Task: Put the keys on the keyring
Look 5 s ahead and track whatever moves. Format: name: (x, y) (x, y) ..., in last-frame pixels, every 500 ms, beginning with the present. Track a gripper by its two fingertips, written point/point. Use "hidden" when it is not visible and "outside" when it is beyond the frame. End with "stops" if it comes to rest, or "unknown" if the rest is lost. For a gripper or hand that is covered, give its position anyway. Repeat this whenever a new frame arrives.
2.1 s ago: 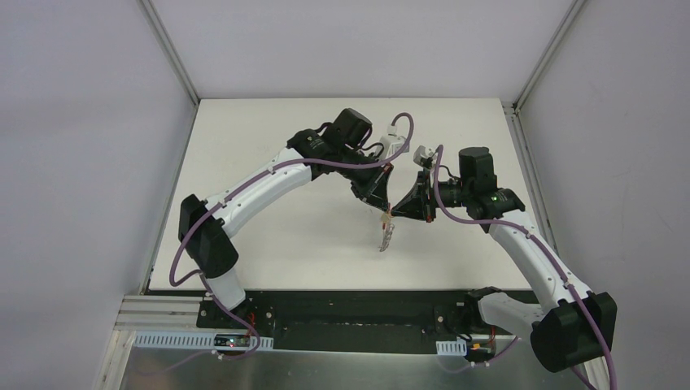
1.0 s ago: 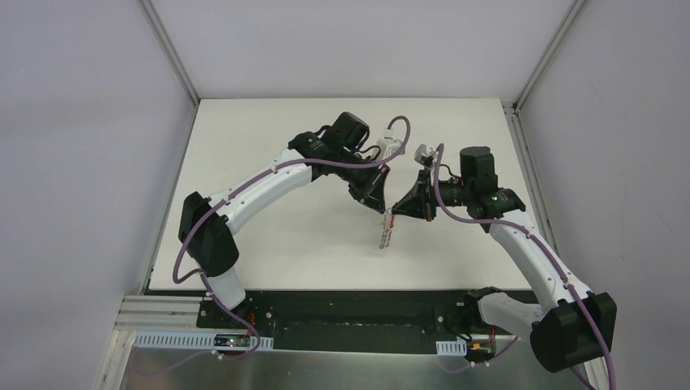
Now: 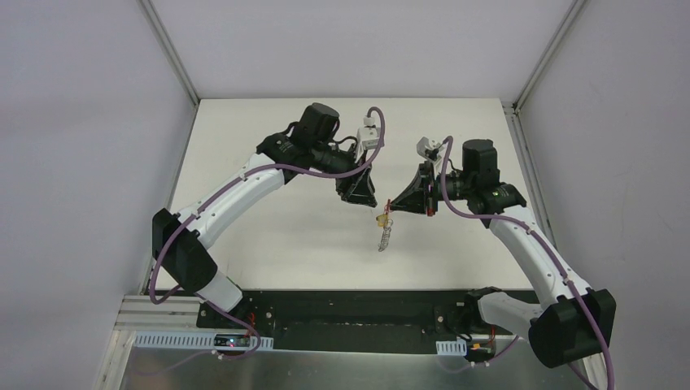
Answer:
key with yellow tag: (382, 219) (380, 217) (380, 217) (379, 218) (377, 217) (376, 219) (376, 225) (378, 225) (377, 223) (375, 215) (370, 205)
robot's left gripper: (376, 189)/(378, 202) (384, 197)/(384, 207) (386, 202)/(386, 207) (386, 205)/(386, 207) (384, 202)/(384, 203) (382, 208)/(382, 209) (382, 213)/(383, 214) (383, 211)/(384, 212) (383, 210)/(383, 211) (380, 190)/(381, 198) (384, 187)/(385, 195)
robot's right gripper: (390, 206)/(390, 206) (388, 204)/(388, 204) (388, 205)/(388, 205) (388, 205)/(388, 205) (388, 208)/(388, 206) (389, 214)/(389, 205) (387, 207)/(387, 200) (385, 211)/(384, 206) (383, 208)/(383, 208) (382, 199)/(382, 198) (381, 188)/(381, 187)

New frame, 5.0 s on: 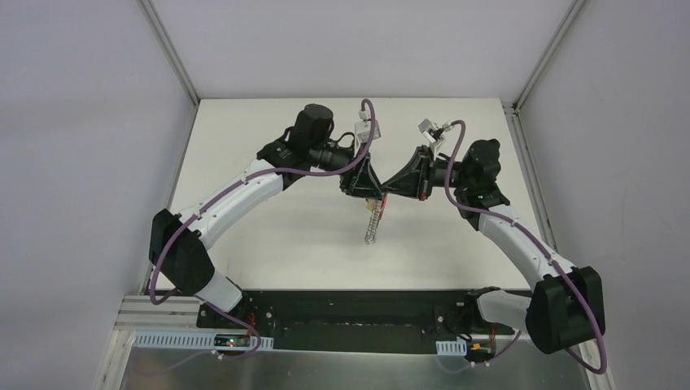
metal keyring plate with red handle: (376, 217) (379, 211) (378, 200) (379, 204) (379, 207) (370, 219) (371, 223) (375, 224) (376, 225) (377, 221) (379, 219)
key with yellow tag: (370, 205) (372, 196) (374, 197) (375, 199) (375, 199) (366, 211) (369, 217) stops
robot's left gripper: (383, 187)/(384, 194) (380, 177)/(381, 184) (380, 182)/(380, 185) (381, 182)/(381, 184) (381, 182)/(381, 183) (371, 196)/(371, 197) (376, 203)/(376, 204) (376, 204)/(377, 205) (376, 205)/(377, 206) (371, 202)/(373, 210) (377, 201)/(380, 209)
robot's right gripper: (381, 187)/(381, 187) (380, 181)/(380, 181) (381, 180)/(381, 180) (381, 180)/(381, 180) (382, 180)/(382, 179) (384, 192)/(384, 182) (378, 204)/(378, 198) (377, 206)/(376, 203) (376, 204)/(376, 204) (379, 201)/(379, 201) (380, 200)/(380, 200)

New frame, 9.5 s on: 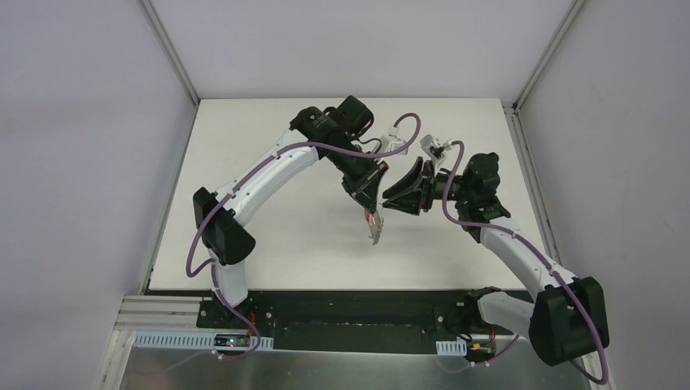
metal keyring plate with red handle: (373, 222) (375, 221) (377, 220) (380, 214) (382, 210) (383, 206) (385, 204) (384, 204) (380, 209) (375, 219) (378, 225)
key with yellow tag: (375, 220) (376, 219) (377, 218) (378, 213) (379, 208) (381, 203) (383, 201) (382, 201) (379, 208) (375, 219) (378, 221)
robot's left gripper: (376, 210)/(377, 211) (377, 210)/(377, 211) (377, 210)/(377, 211) (372, 193)/(375, 200) (385, 174)/(388, 183) (384, 183)/(387, 190) (387, 184)/(388, 187) (386, 185)/(387, 186) (380, 206)/(380, 207) stops
robot's right gripper: (383, 203)/(383, 194) (379, 203)/(379, 198) (377, 205)/(377, 205) (383, 191)/(383, 191) (385, 183)/(385, 183) (388, 181)/(388, 181) (388, 181)/(388, 181) (388, 184)/(388, 181) (388, 196)/(388, 186) (384, 207)/(383, 198) (382, 208)/(381, 202)

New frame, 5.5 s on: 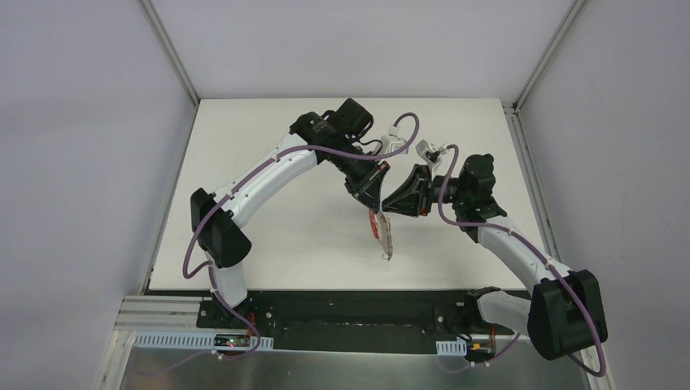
metal keyring plate with red handle: (382, 231) (375, 221) (381, 222) (387, 218) (388, 216) (383, 212) (381, 209) (382, 210) stops
key with yellow tag: (381, 224) (377, 219) (381, 218) (386, 211) (388, 207) (389, 206) (389, 205) (391, 205) (386, 203) stops
robot's left gripper: (380, 209)/(380, 210) (380, 208)/(381, 209) (380, 207)/(381, 209) (374, 199)/(377, 210) (379, 188)/(382, 198) (382, 196)/(383, 197) (385, 198)/(385, 199) (384, 197)/(384, 198) (381, 193)/(382, 195) (384, 181)/(387, 189) (388, 187)/(390, 192)
robot's right gripper: (382, 207)/(381, 204) (382, 205)/(382, 205) (383, 204)/(383, 204) (387, 191)/(387, 191) stops

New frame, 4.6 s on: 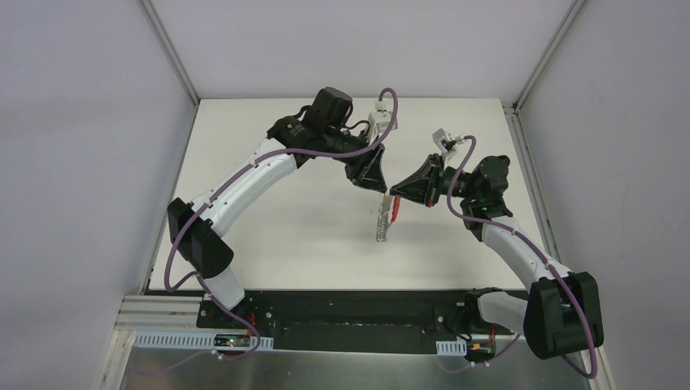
metal keyring plate with red handle: (386, 217) (385, 212) (384, 209) (382, 211) (381, 230) (380, 225) (382, 226) (383, 222) (385, 216) (388, 215) (388, 209)
key with yellow tag: (385, 200) (384, 203) (382, 206) (378, 205) (376, 220) (376, 220) (378, 220) (381, 218) (384, 214) (387, 210) (387, 207)
robot's left gripper: (385, 181)/(388, 188) (388, 188)/(389, 192) (387, 193)/(388, 195) (383, 193)/(384, 194) (379, 209)/(379, 210) (381, 208)/(382, 209) (381, 208)/(382, 209) (380, 204)/(383, 209) (380, 196)/(383, 202) (382, 195)/(385, 201) (388, 195)/(388, 196)
robot's right gripper: (390, 189)/(390, 189) (390, 189)/(390, 189) (390, 189)/(390, 189) (390, 194)/(391, 189) (388, 201)/(388, 192) (384, 204)/(384, 199) (383, 203)/(383, 203) (385, 201)/(385, 201) (389, 193)/(389, 193) stops

